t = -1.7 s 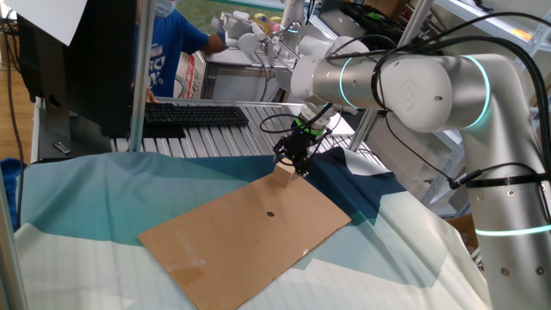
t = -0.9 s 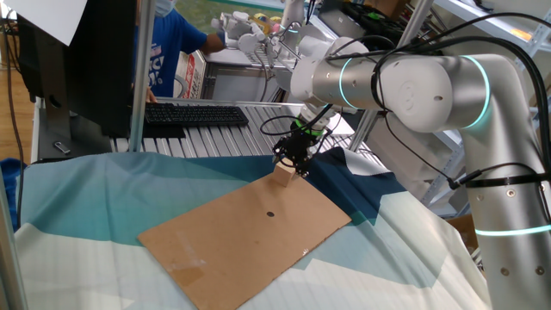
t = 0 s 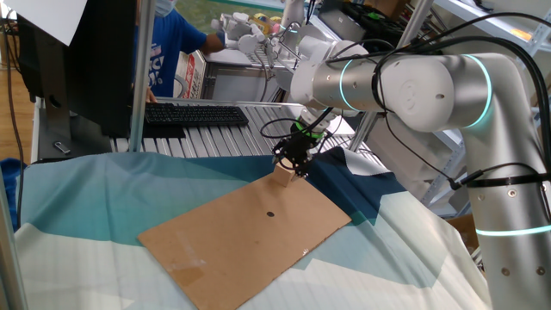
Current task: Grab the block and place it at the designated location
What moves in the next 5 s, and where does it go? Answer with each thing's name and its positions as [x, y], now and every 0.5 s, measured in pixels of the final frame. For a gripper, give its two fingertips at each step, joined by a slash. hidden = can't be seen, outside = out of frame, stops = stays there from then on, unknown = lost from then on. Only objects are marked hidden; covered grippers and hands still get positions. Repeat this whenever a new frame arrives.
wooden block: [286, 172] [286, 172] [287, 172] [287, 172] [285, 172] [283, 171] [281, 170] [280, 169] [280, 167] [279, 163] [277, 158]
black two-finger gripper: [273, 169]/[293, 182] [275, 169]/[292, 179] [276, 169]/[292, 179] [276, 169]/[292, 179] [275, 168]/[291, 178] [273, 166]/[289, 177] [270, 164]/[288, 175] [270, 162]/[288, 173] [270, 160]/[288, 170] [269, 156]/[287, 166] [268, 151]/[286, 162]

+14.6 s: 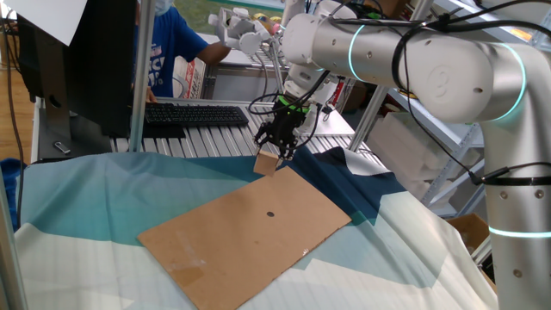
wooden block: [267, 164] [266, 163] [266, 163] [266, 163] [266, 163] [266, 164] [263, 163] [263, 170] [266, 175] [265, 185] [253, 208]
black two-finger gripper: [257, 156]/[277, 168] [256, 155]/[277, 167] [256, 155]/[276, 167] [256, 155]/[276, 167] [256, 156]/[277, 167] [256, 156]/[277, 168] [254, 156]/[275, 167] [252, 163]/[275, 174] [255, 167]/[277, 178] [258, 174]/[278, 183] [266, 182]/[274, 185]

